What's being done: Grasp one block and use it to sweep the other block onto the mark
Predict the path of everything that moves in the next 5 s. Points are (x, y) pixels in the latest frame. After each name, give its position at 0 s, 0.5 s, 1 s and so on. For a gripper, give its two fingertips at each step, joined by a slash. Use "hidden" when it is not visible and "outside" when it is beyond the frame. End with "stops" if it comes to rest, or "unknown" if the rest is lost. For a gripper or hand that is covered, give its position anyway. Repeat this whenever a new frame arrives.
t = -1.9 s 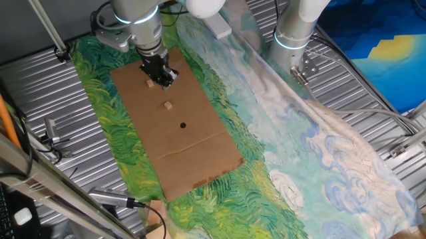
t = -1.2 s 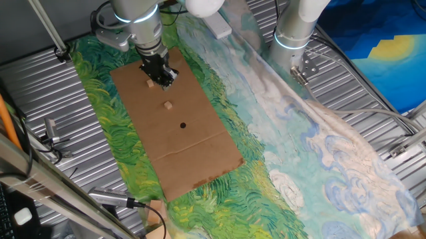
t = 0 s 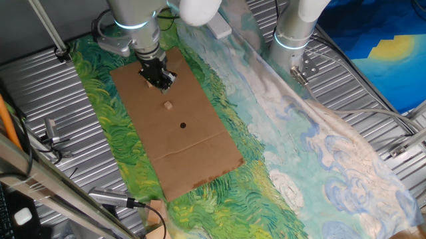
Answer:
gripper: (164, 93)/(164, 93) (155, 85)/(155, 85) (148, 75)/(148, 75) (147, 74)/(147, 74) stops

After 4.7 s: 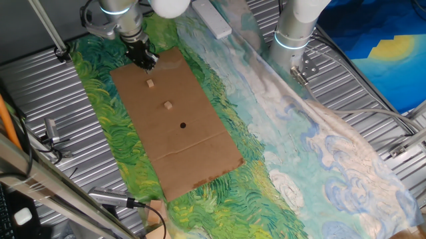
gripper: (149, 72)/(149, 72) (149, 72)/(149, 72) (149, 72)/(149, 72) (149, 72)/(149, 72) (149, 72)/(149, 72) (149, 72)/(149, 72) (149, 72)/(149, 72) (150, 73)/(148, 73) (156, 73)/(142, 77) (156, 76)/(142, 80) (154, 80)/(144, 82)

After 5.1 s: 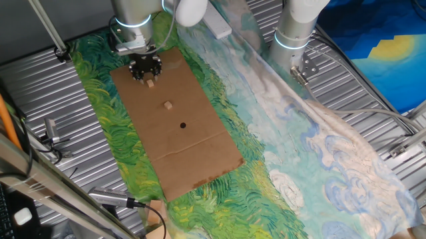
gripper: (154, 80)/(144, 83) (152, 82)/(147, 83) (152, 83)/(148, 84) (152, 83)/(148, 84) (152, 83)/(148, 84) (152, 83)/(147, 84) (152, 83)/(148, 84) (152, 82)/(148, 84) (152, 82)/(148, 84) (152, 83)/(148, 84) (157, 83)/(153, 85)

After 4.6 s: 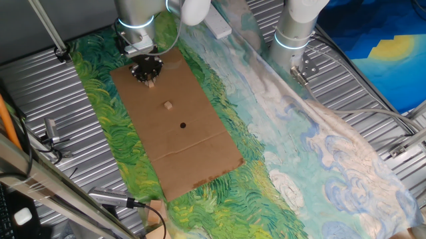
small wooden block: (150, 84) (155, 85) (159, 89) (162, 95) (165, 101) (165, 108) (165, 111) (165, 109) stops
gripper: (153, 83)/(149, 84) (159, 84)/(155, 86) (162, 89)/(158, 91) (165, 94)/(161, 96) (167, 101)/(163, 102) (167, 109)/(163, 111) (167, 109)/(163, 111) (167, 108)/(163, 109) stops

